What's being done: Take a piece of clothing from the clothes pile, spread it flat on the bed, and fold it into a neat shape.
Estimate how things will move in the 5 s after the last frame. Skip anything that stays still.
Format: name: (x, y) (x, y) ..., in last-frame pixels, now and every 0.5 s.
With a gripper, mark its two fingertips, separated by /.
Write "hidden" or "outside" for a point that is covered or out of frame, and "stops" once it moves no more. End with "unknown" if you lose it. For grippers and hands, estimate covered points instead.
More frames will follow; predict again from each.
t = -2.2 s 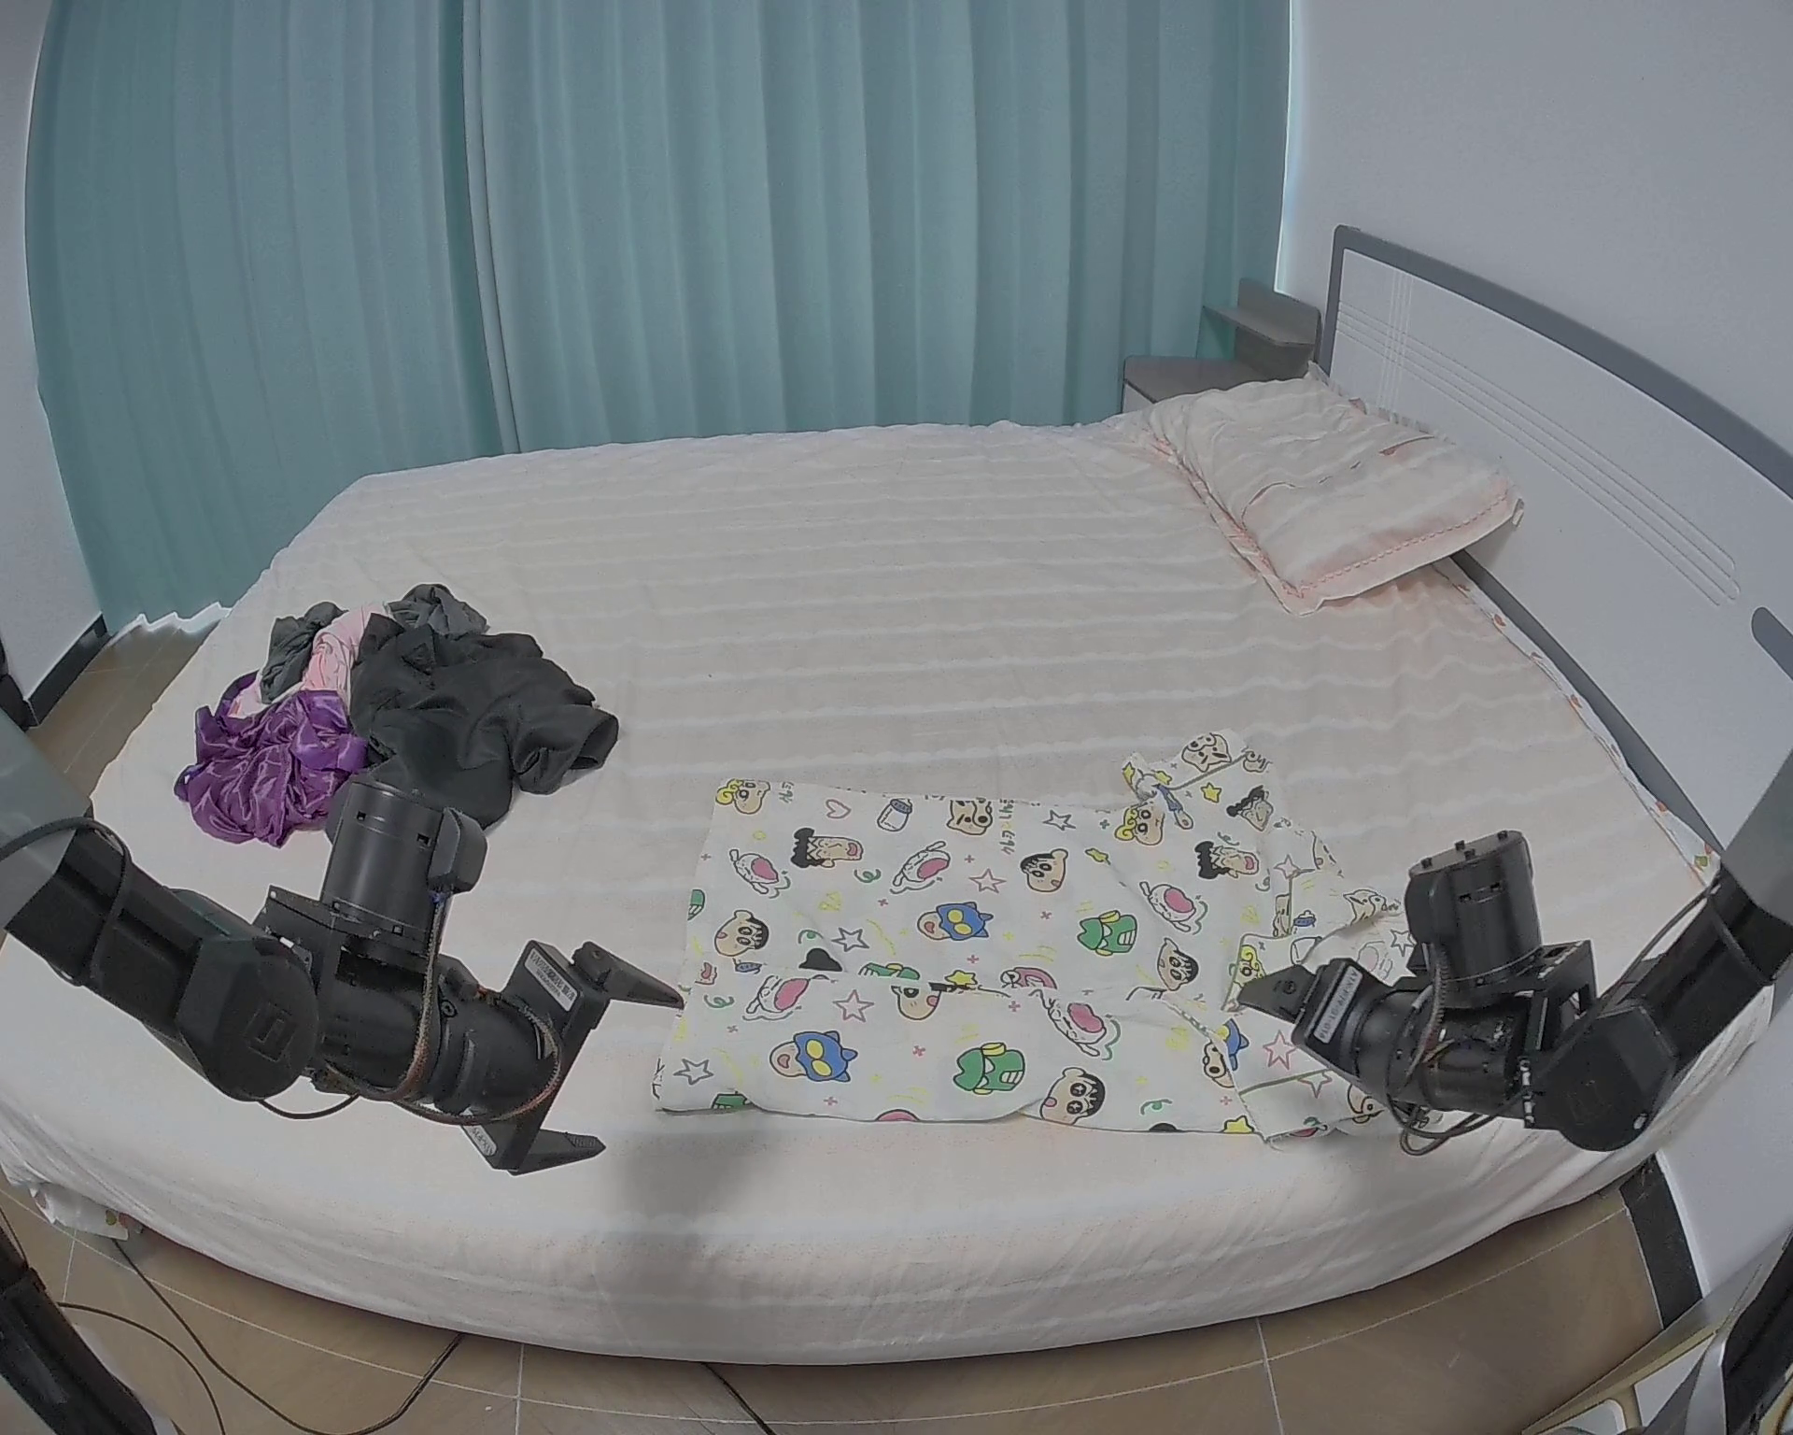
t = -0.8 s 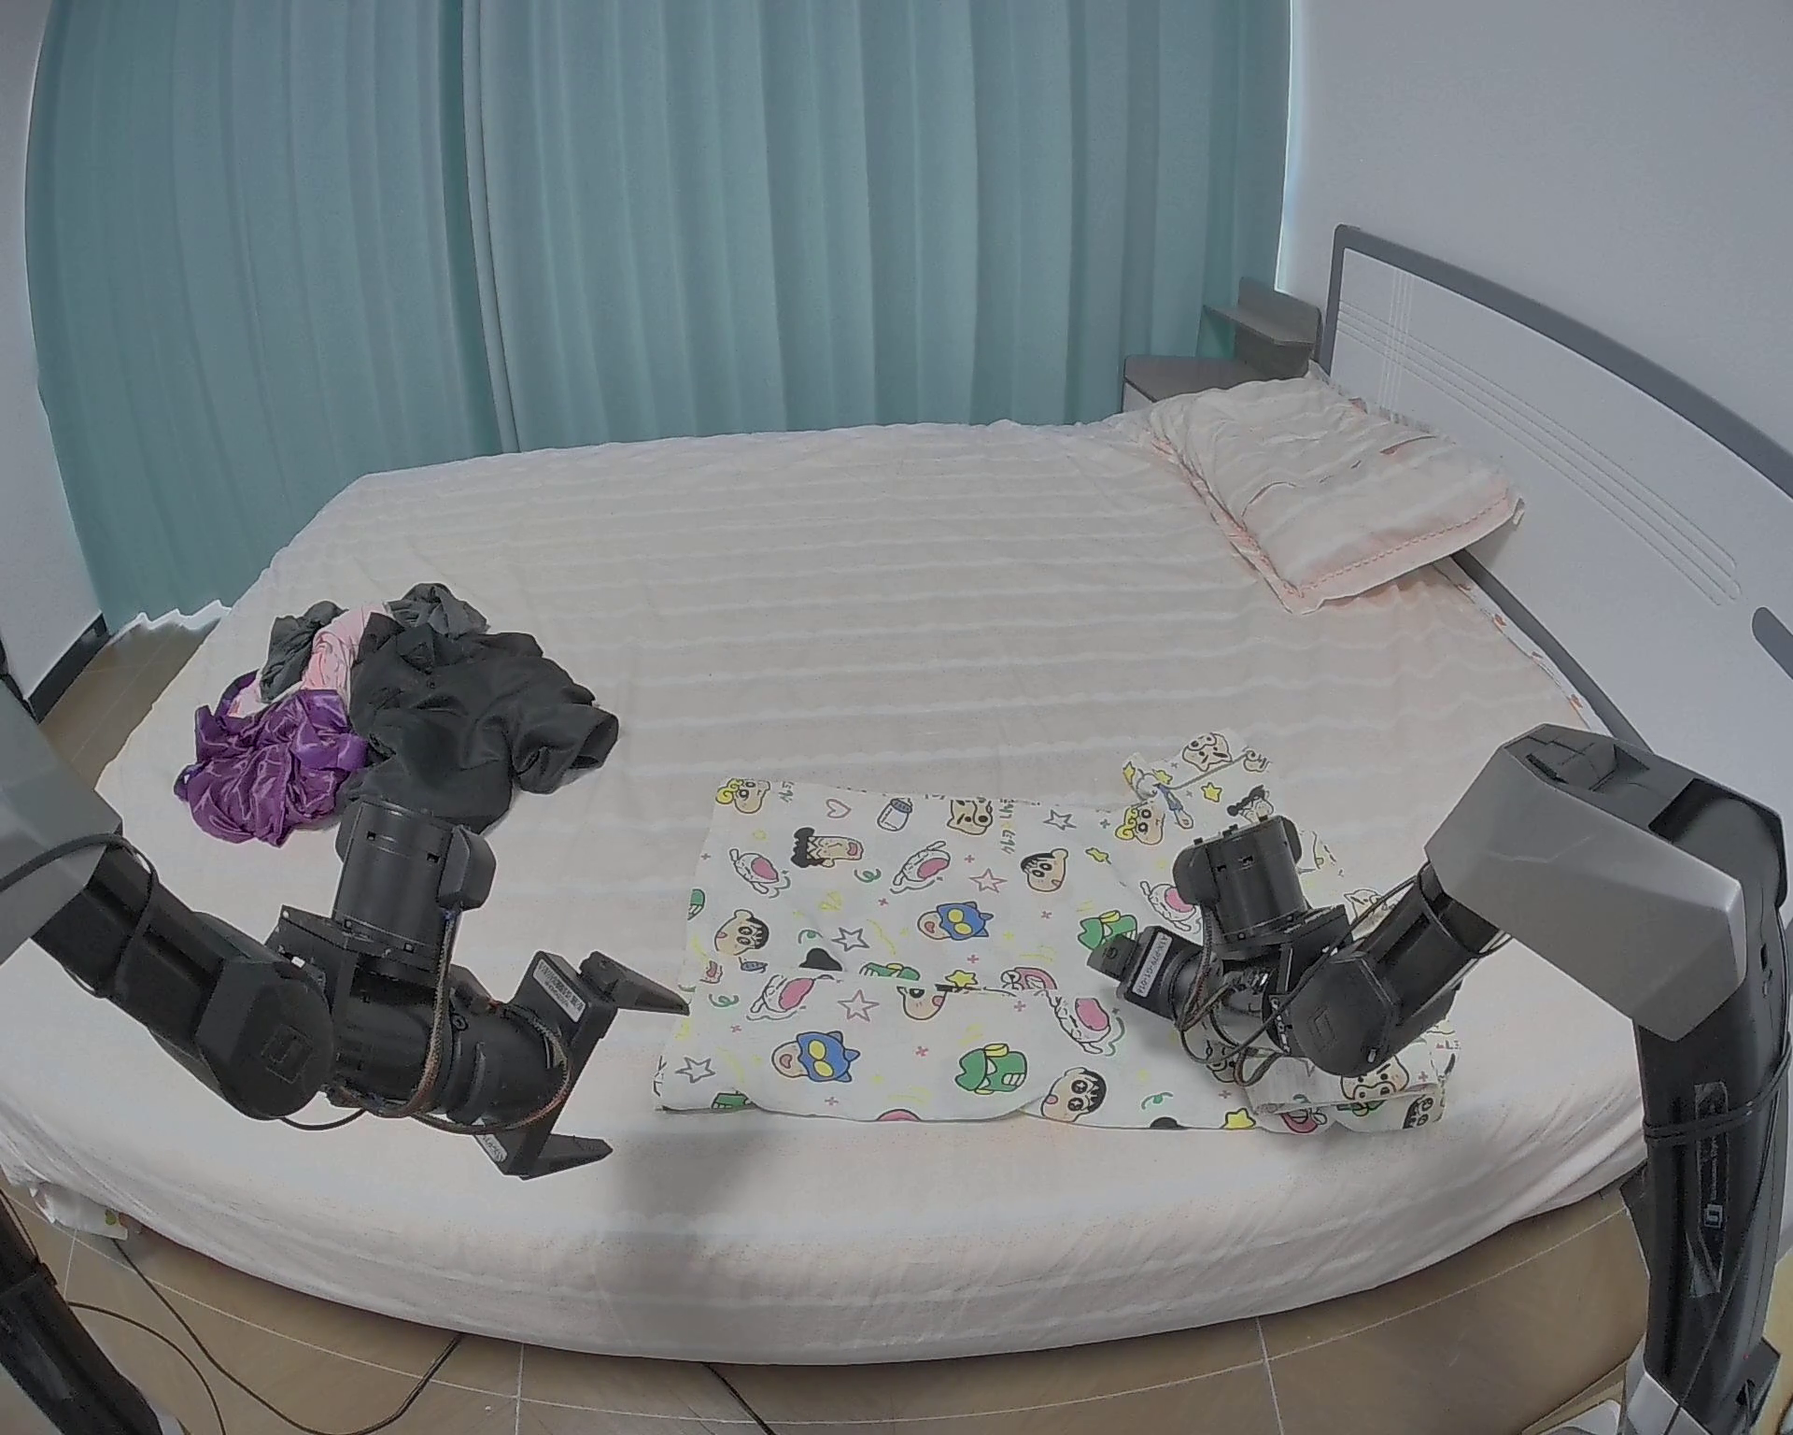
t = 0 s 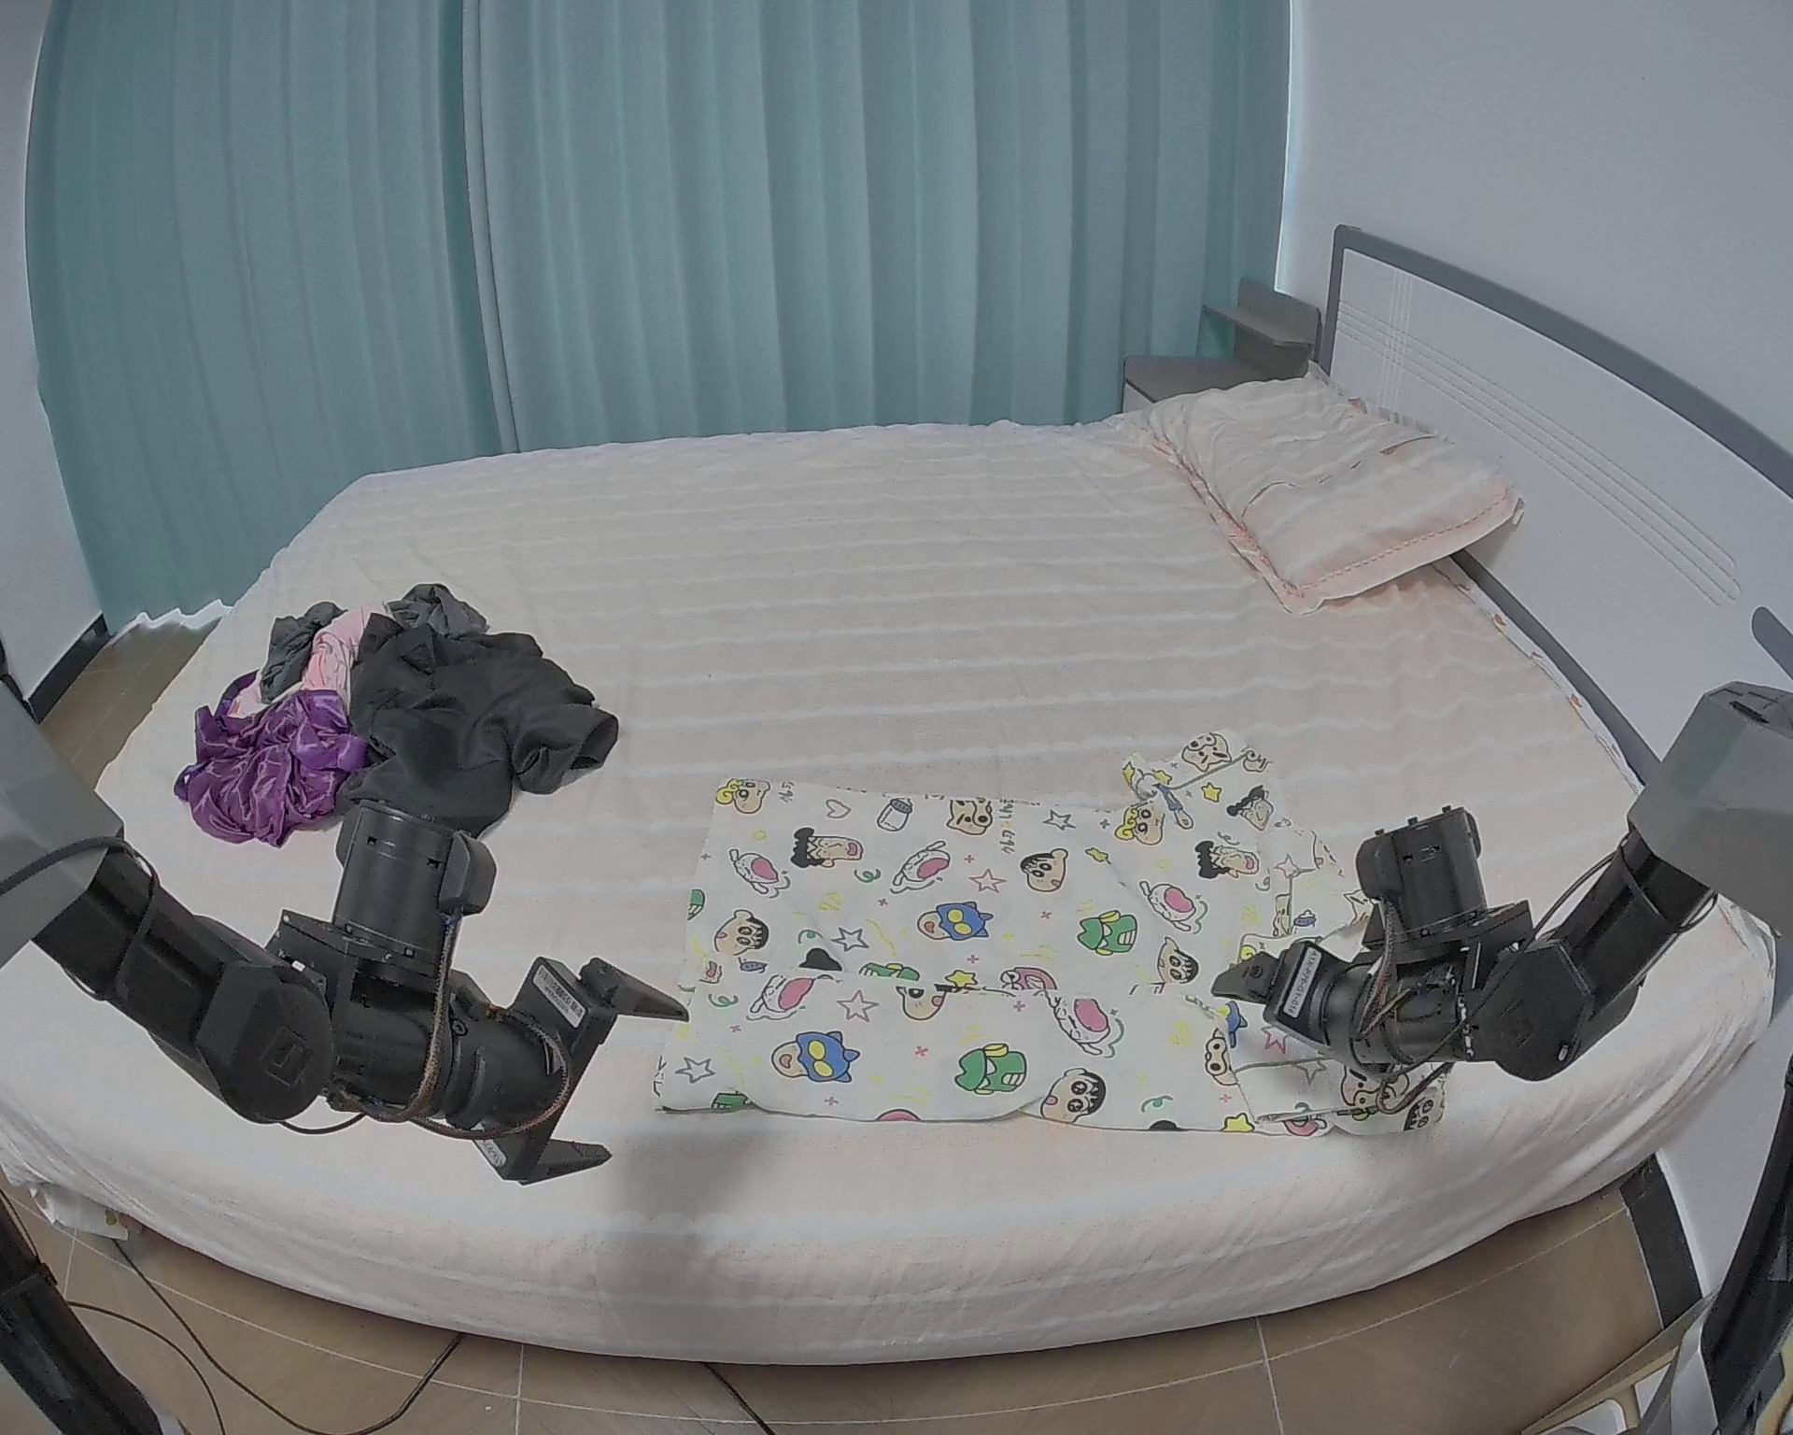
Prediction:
white cartoon-print pajama shirt: (1042, 961) (1042, 961) (1042, 961) (1043, 966) (1049, 995) (1053, 1051) (1019, 1060) (992, 1068) stops
robot's left gripper: (607, 1151)/(681, 1019) (617, 1165)/(695, 1037) (618, 1157)/(696, 1026) (621, 1118)/(687, 978) (617, 1120)/(682, 980) (632, 1131)/(699, 991) (628, 1140)/(707, 1012) (552, 1147)/(673, 1125) (567, 1168)/(682, 1155) (609, 1172)/(637, 1169) (591, 1191)/(597, 1190)
robot's right gripper: (1219, 988)/(1320, 1044) (1264, 1013)/(1363, 1059) (1310, 932)/(1404, 995) (1343, 904)/(1431, 974) (1356, 910)/(1445, 980) (1356, 914)/(1445, 983) (1359, 922)/(1449, 988) (1354, 938)/(1446, 1000) (1347, 948)/(1441, 1007) stops

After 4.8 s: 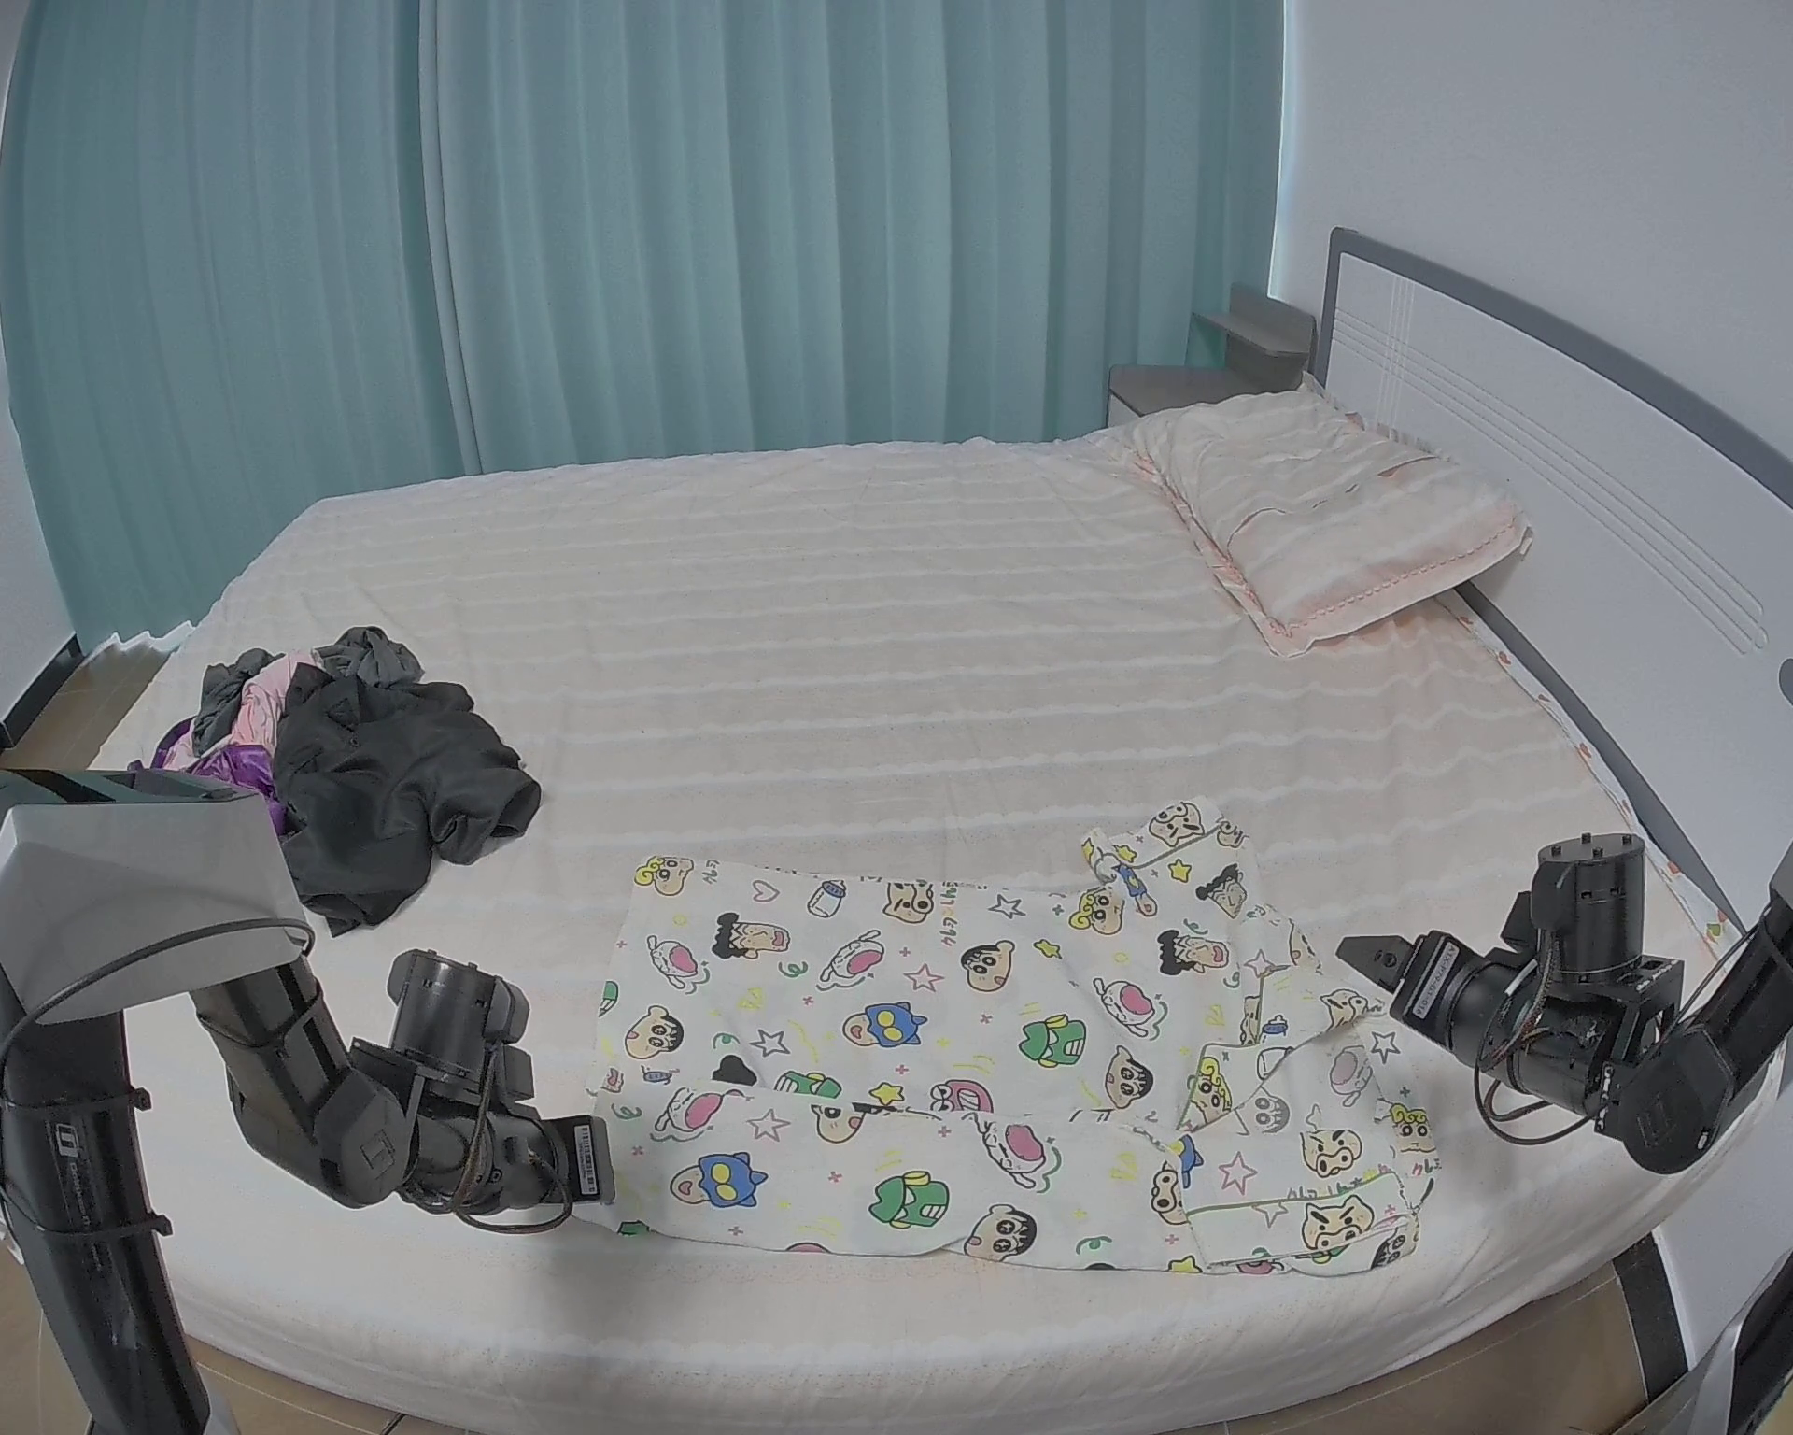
robot's left gripper: (602, 1176)/(608, 1175) (580, 1219)/(586, 1219) (515, 1230)/(638, 1224) (548, 1138)/(662, 1100) (563, 1136)/(675, 1098) (548, 1141)/(663, 1110) (554, 1137)/(667, 1108) (568, 1132)/(679, 1101) (601, 1117)/(711, 1093) (625, 1124)/(659, 1118) (614, 1110)/(619, 1109)
robot's right gripper: (1346, 949)/(1439, 1009) (1346, 952)/(1439, 1011) (1346, 1011)/(1441, 1047) (1368, 1118)/(1452, 1111) (1316, 1169)/(1404, 1152) (1349, 1157)/(1352, 1156) (1380, 1094)/(1383, 1094) (1378, 1109)/(1381, 1109) (1373, 1123)/(1376, 1123) (1374, 1122)/(1377, 1122) (1375, 1093)/(1378, 1093)

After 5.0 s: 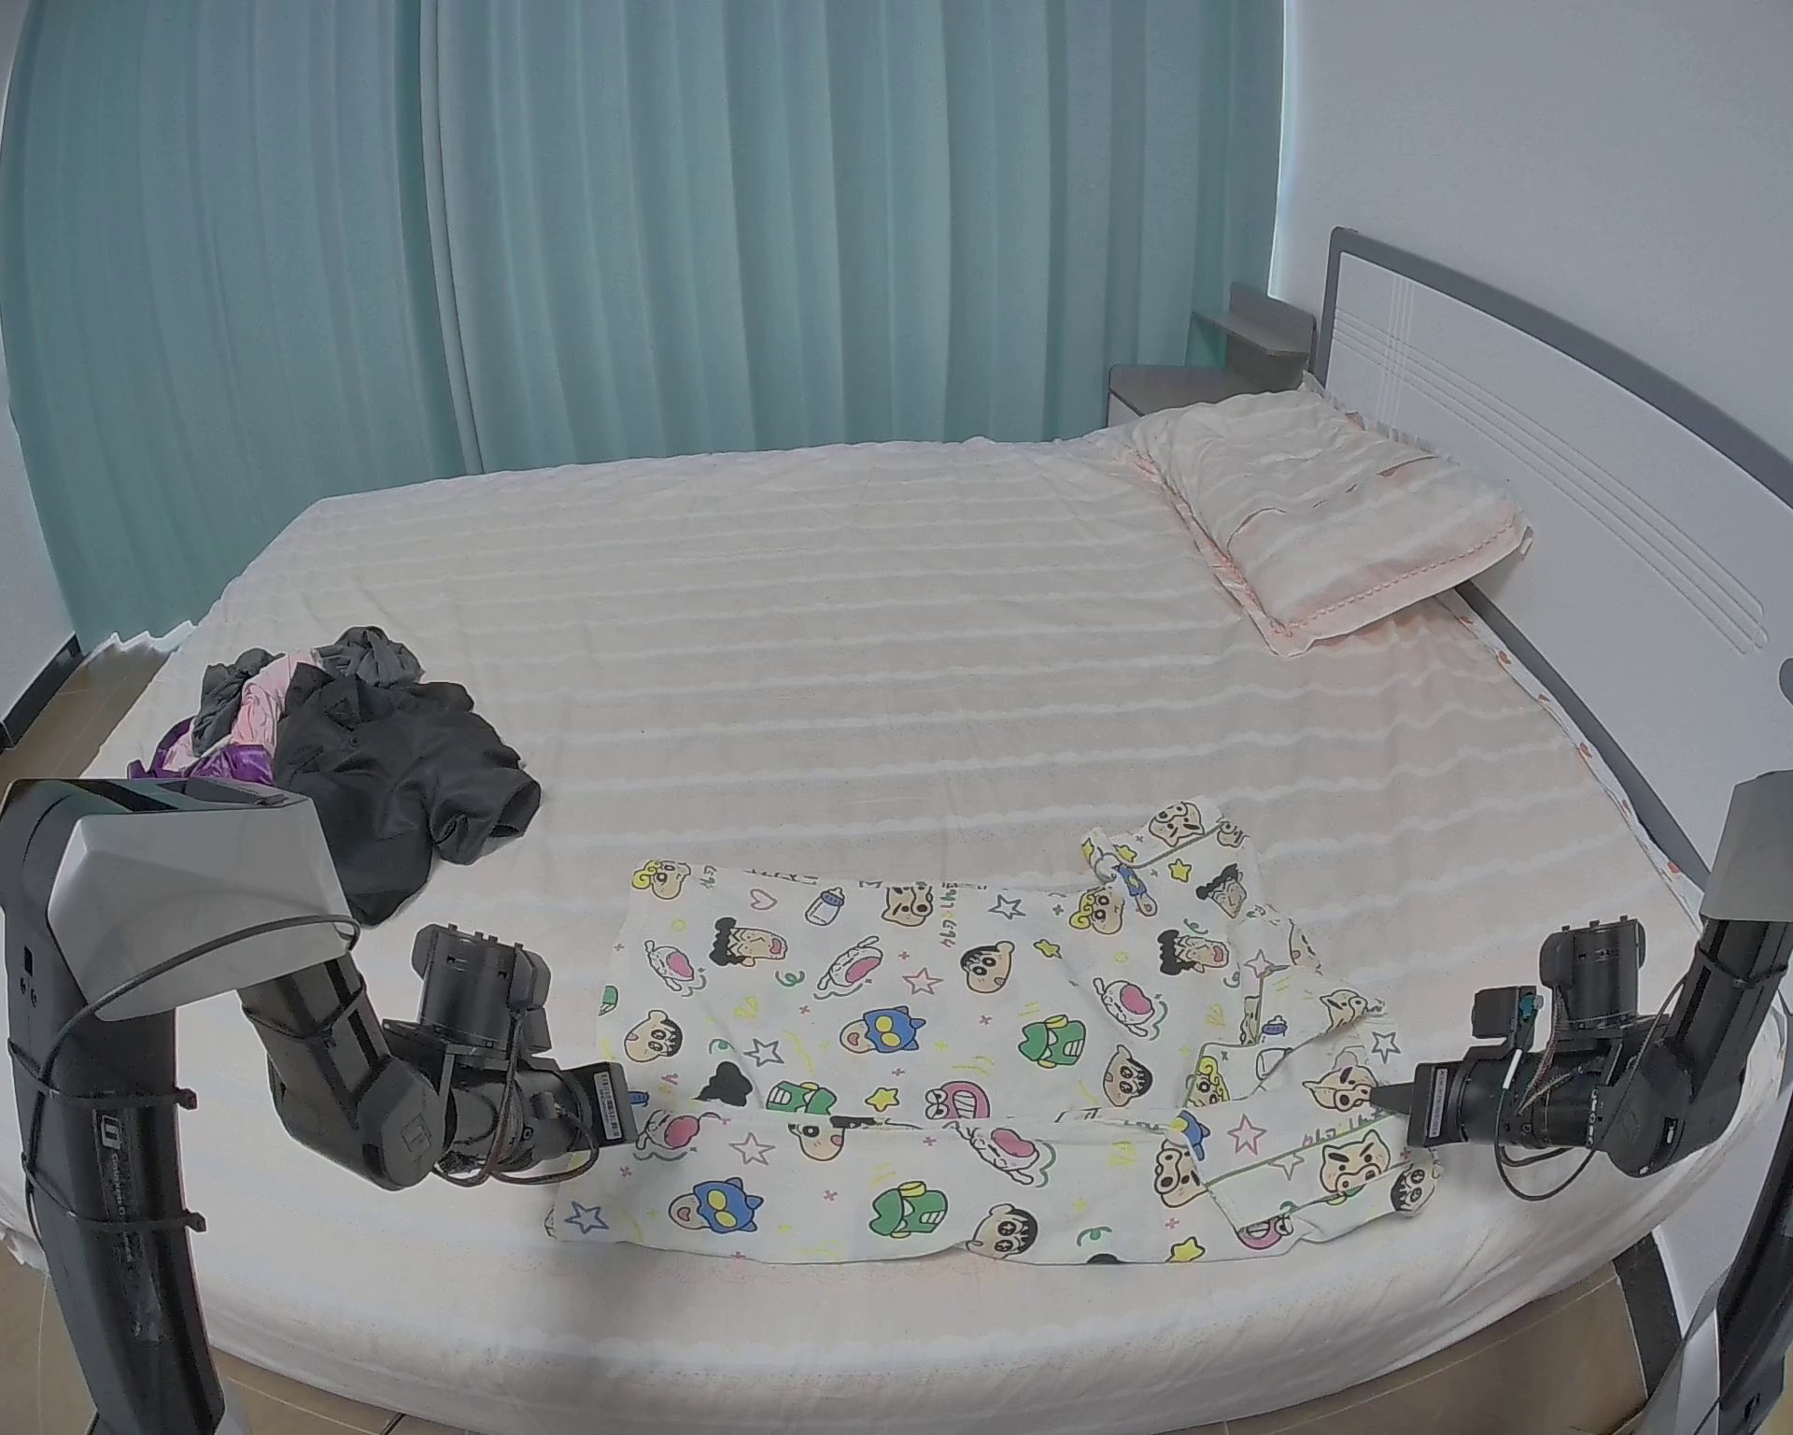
white cartoon-print pajama shirt: (992, 1065) (992, 1061) (992, 1059) (992, 1059) (992, 1068) (993, 1094) (995, 1119) stops
robot's left gripper: (614, 1113)/(620, 1113) (602, 1093)/(607, 1092) (602, 1077)/(607, 1075) (555, 1092)/(653, 1064) (491, 1092)/(589, 1037) (482, 1093)/(579, 1034) (516, 1025)/(609, 964) (551, 956)/(646, 908) (604, 942)/(699, 900) (624, 946)/(714, 908) (664, 927)/(668, 924)
robot's right gripper: (1375, 1094)/(1378, 1093) (1372, 1077)/(1375, 1077) (1369, 1058)/(1372, 1058) (1333, 1062)/(1409, 1061) (1354, 1036)/(1434, 1058) (1347, 1034)/(1427, 1056) (1340, 1039)/(1420, 1060) (1340, 1035)/(1419, 1060) (1343, 1023)/(1426, 1052) (1331, 1018)/(1415, 1045) (1303, 940)/(1388, 975)

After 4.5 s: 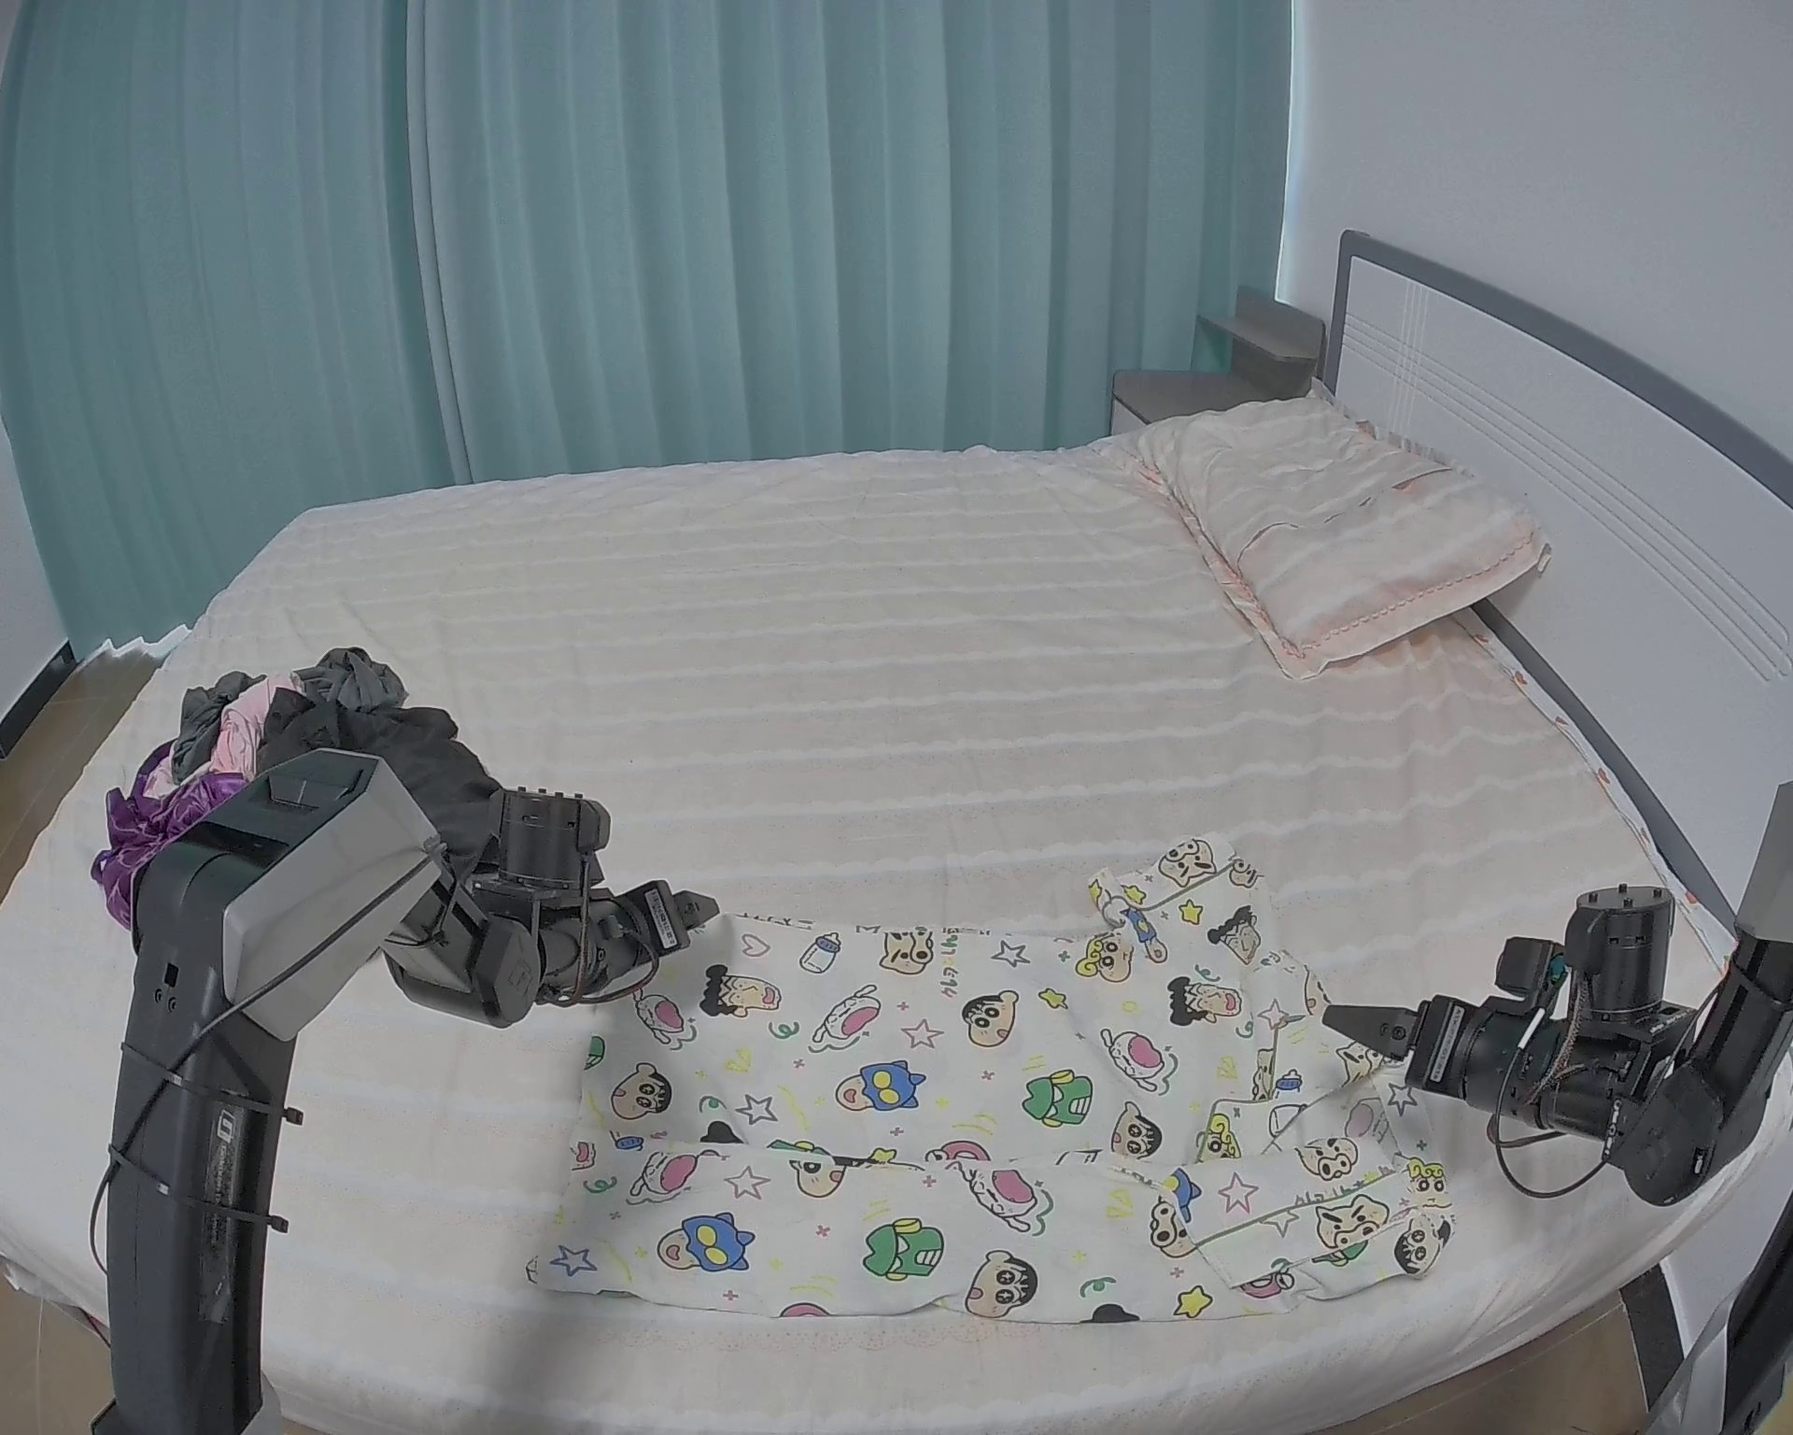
robot's left gripper: (627, 947)/(712, 912) (661, 925)/(665, 923) (627, 917)/(631, 914) (628, 926)/(633, 923) (628, 930)/(633, 928) (633, 927)/(638, 924) (617, 911)/(622, 908) (602, 895)/(607, 892) (604, 901)/(609, 899) stops
robot's right gripper: (1330, 1015)/(1414, 1042) (1300, 929)/(1385, 966) (1253, 866)/(1340, 909) (1203, 888)/(1293, 928) (1195, 913)/(1249, 935) (1227, 915)/(1231, 918) (1266, 877)/(1270, 880) (1281, 871)/(1285, 873) (1207, 877)/(1292, 913) (1181, 928)/(1233, 940) (1214, 930)/(1217, 931)

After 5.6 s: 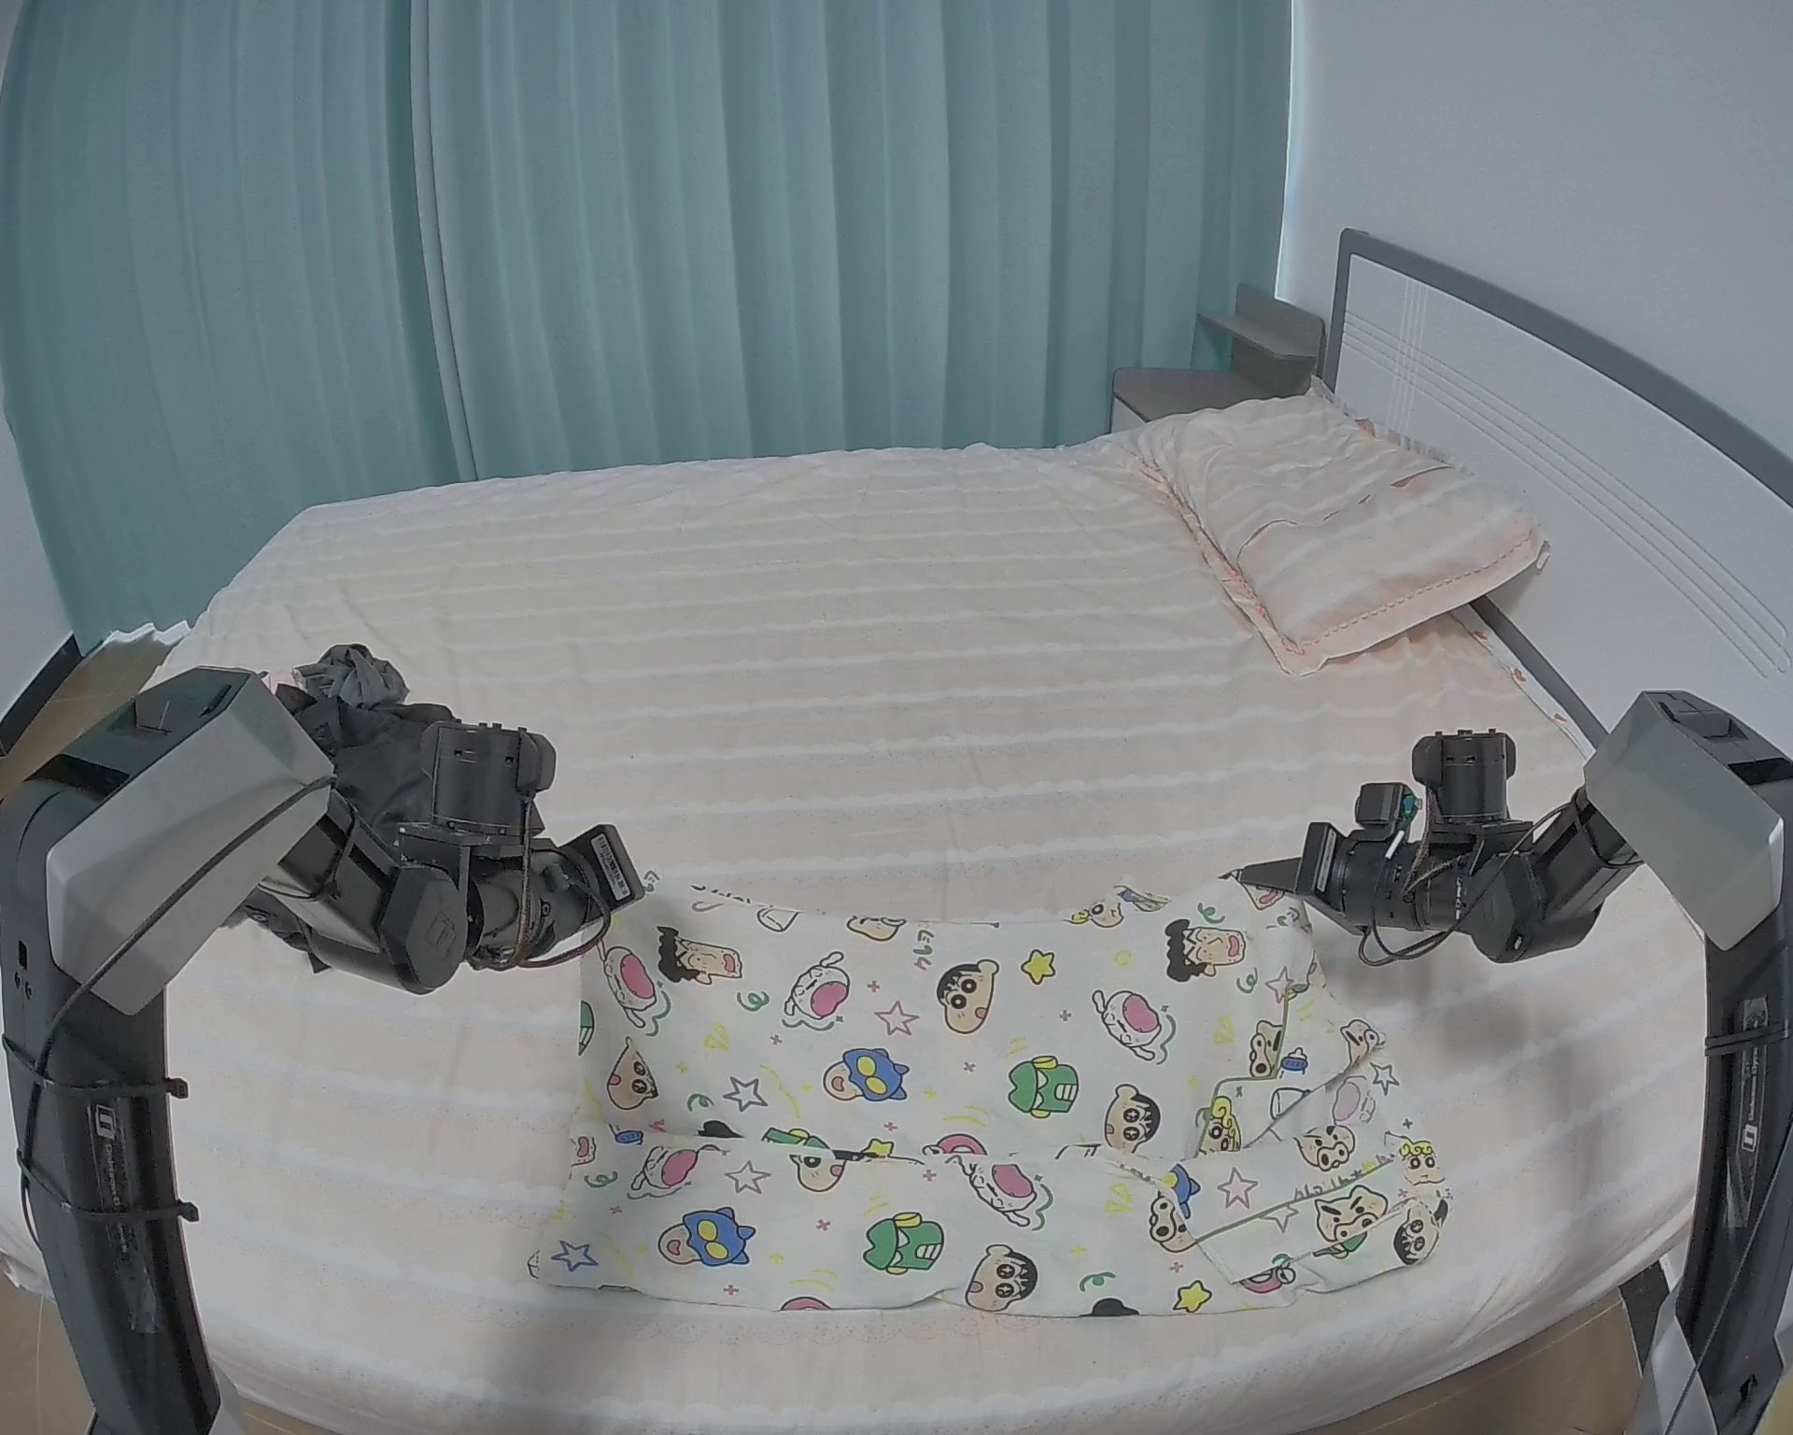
white cartoon-print pajama shirt: (989, 1104) (989, 1093) (989, 1102) (989, 1135) (994, 1155) (997, 1172) stops
robot's left gripper: (611, 889)/(616, 887) (612, 864)/(617, 862) (609, 882)/(614, 879) (591, 954)/(597, 951) (582, 1047)/(587, 1045) (579, 1101)/(632, 1092) (530, 1112)/(640, 1076) (512, 1108)/(600, 1030) (507, 1123)/(589, 1042) (510, 1137)/(592, 1057) (515, 1148)/(597, 1069)
robot's right gripper: (1248, 875)/(1250, 877) (1260, 853)/(1263, 855) (1277, 873)/(1279, 875) (1293, 960)/(1296, 961) (1314, 1048)/(1316, 1048) (1305, 1101)/(1342, 1091) (1317, 1098)/(1396, 1093) (1296, 1072)/(1380, 1083) (1354, 1106)/(1358, 1107) (1349, 1131)/(1391, 1133) (1341, 1012)/(1434, 1030)

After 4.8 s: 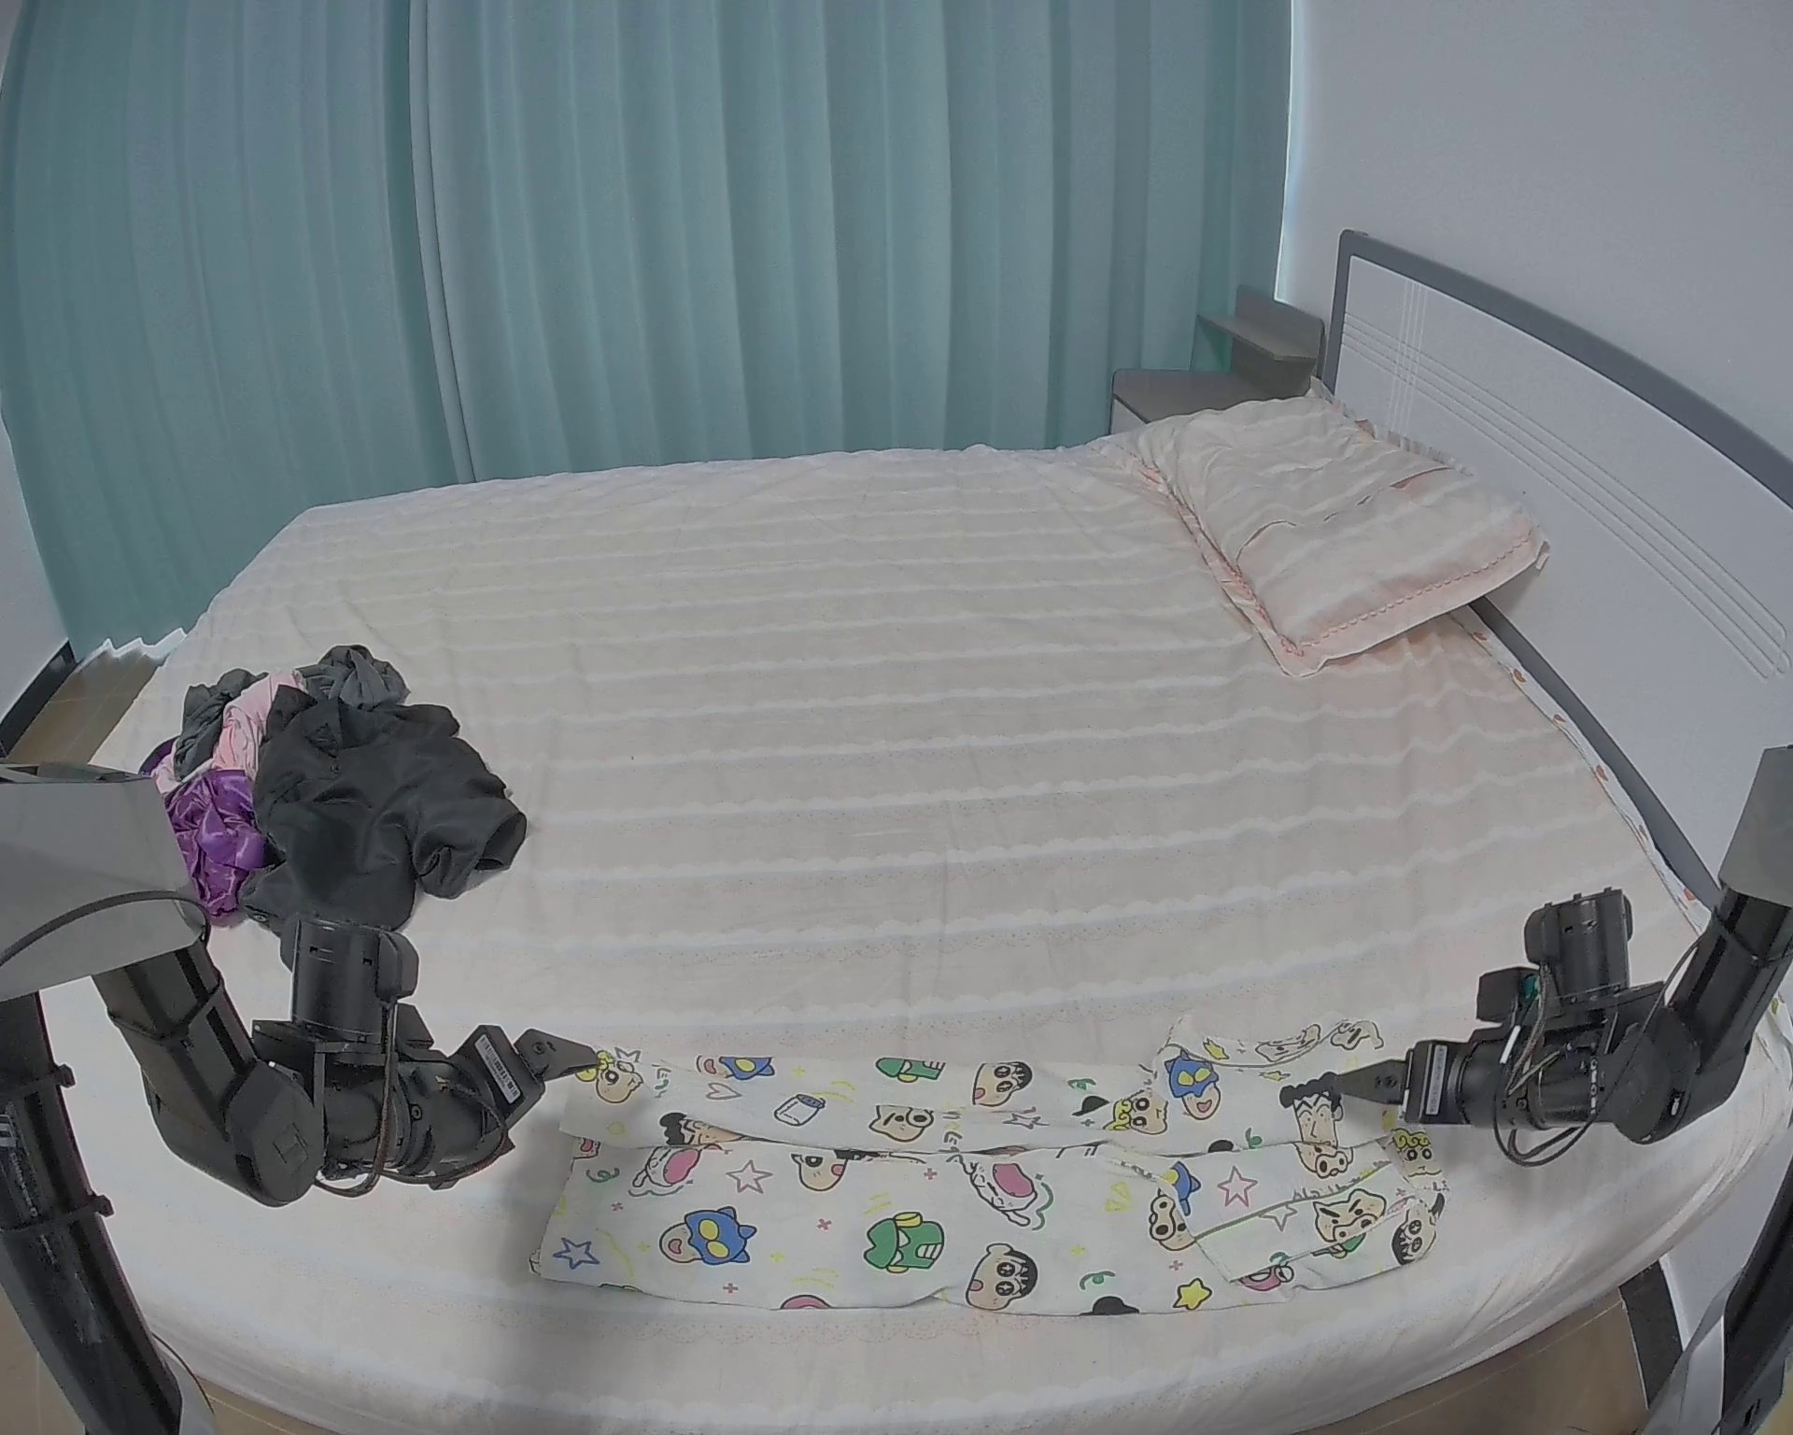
white cartoon-print pajama shirt: (1000, 1174) (1000, 1174) (1000, 1174) (1000, 1174) (1000, 1174) (999, 1169) (994, 1143) (1025, 1132) (1073, 1136) (1090, 1138) (1090, 1138)
robot's left gripper: (512, 1142)/(594, 1063) (515, 1154)/(598, 1076) (517, 1156)/(598, 1079) (517, 1158)/(599, 1082) (517, 1160)/(599, 1084) (523, 1161)/(606, 1086) (531, 1159)/(611, 1077) (534, 1148)/(610, 1063) (559, 1104)/(645, 1028) (649, 1005)/(761, 976) (684, 1042)/(797, 1023)
robot's right gripper: (1341, 1082)/(1436, 1089) (1264, 975)/(1358, 1015) (1206, 1057)/(1309, 1087) (1185, 1022)/(1294, 1052) (1138, 1081)/(1250, 1100) (1192, 1021)/(1298, 1063) (1222, 1010)/(1315, 1065) (1220, 1018)/(1311, 1074) stops

